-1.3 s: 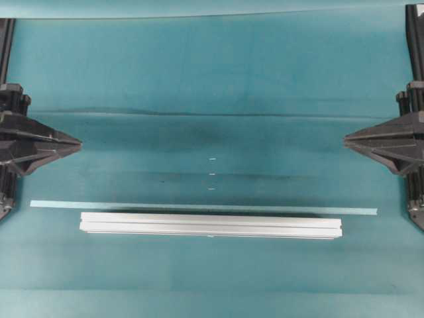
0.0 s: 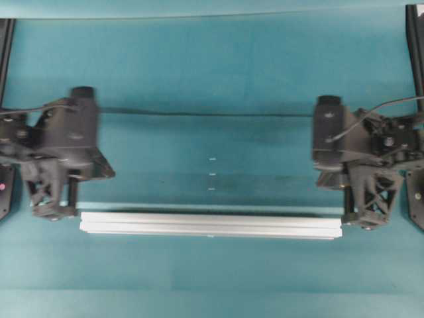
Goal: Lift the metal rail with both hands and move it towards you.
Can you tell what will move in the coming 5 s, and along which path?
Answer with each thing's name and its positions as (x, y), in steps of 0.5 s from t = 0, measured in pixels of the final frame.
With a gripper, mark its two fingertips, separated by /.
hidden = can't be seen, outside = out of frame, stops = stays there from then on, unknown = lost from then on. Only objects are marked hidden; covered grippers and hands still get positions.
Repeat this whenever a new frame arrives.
robot's left gripper: (126, 176)/(126, 176) (133, 194)/(133, 194) (134, 199)/(134, 199) (133, 182)/(131, 218) (137, 186)/(135, 234) (141, 192)/(138, 239) (144, 204)/(140, 250) (143, 206)/(139, 251) (148, 206)/(144, 249) (148, 206)/(145, 249) (147, 221)/(146, 235)
robot's right gripper: (316, 189)/(316, 189) (306, 203)/(306, 203) (298, 210)/(298, 210) (296, 229)/(294, 198) (296, 244)/(294, 199) (293, 248)/(292, 204) (293, 248)/(293, 205) (290, 248)/(290, 207) (290, 248)/(290, 208) (289, 248)/(289, 208) (289, 241)/(289, 217)

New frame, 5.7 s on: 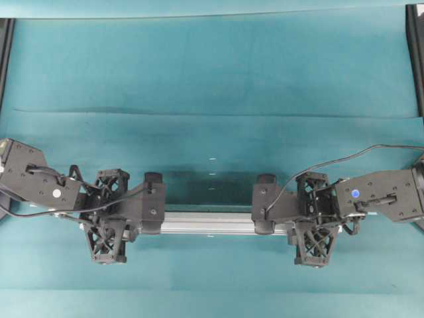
silver metal rail: (211, 223) (211, 224) (213, 209) (215, 194) (217, 179) (222, 170) (224, 166) (223, 176) (220, 186) (213, 192) (211, 194)
robot's left gripper: (148, 221)/(147, 235) (148, 218)/(146, 232) (141, 205)/(139, 222) (132, 191)/(131, 211) (114, 167)/(114, 189) (118, 155)/(117, 177) (124, 150)/(123, 171) (139, 164)/(139, 181) (148, 177)/(149, 192) (145, 184)/(145, 198) (147, 187)/(147, 200)
robot's right gripper: (288, 239)/(288, 222) (293, 243)/(293, 225) (307, 230)/(308, 210) (325, 221)/(326, 197) (340, 207)/(341, 180) (341, 202)/(343, 176) (340, 196)/(343, 171) (312, 197)/(315, 176) (301, 205)/(303, 187) (290, 209)/(292, 191) (285, 210)/(287, 193)

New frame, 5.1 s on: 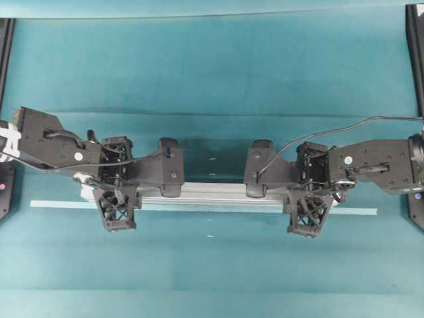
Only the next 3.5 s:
robot's left gripper: (147, 187)/(148, 201) (147, 188)/(148, 202) (149, 188)/(149, 202) (148, 188)/(149, 202) (149, 188)/(150, 201) (151, 188)/(151, 202) (152, 174)/(156, 213) (152, 179)/(156, 218)
robot's right gripper: (285, 210)/(287, 193) (285, 210)/(287, 194) (284, 209)/(286, 193) (284, 207)/(286, 191) (284, 207)/(286, 191) (284, 207)/(286, 191) (282, 216)/(289, 183) (285, 219)/(291, 181)

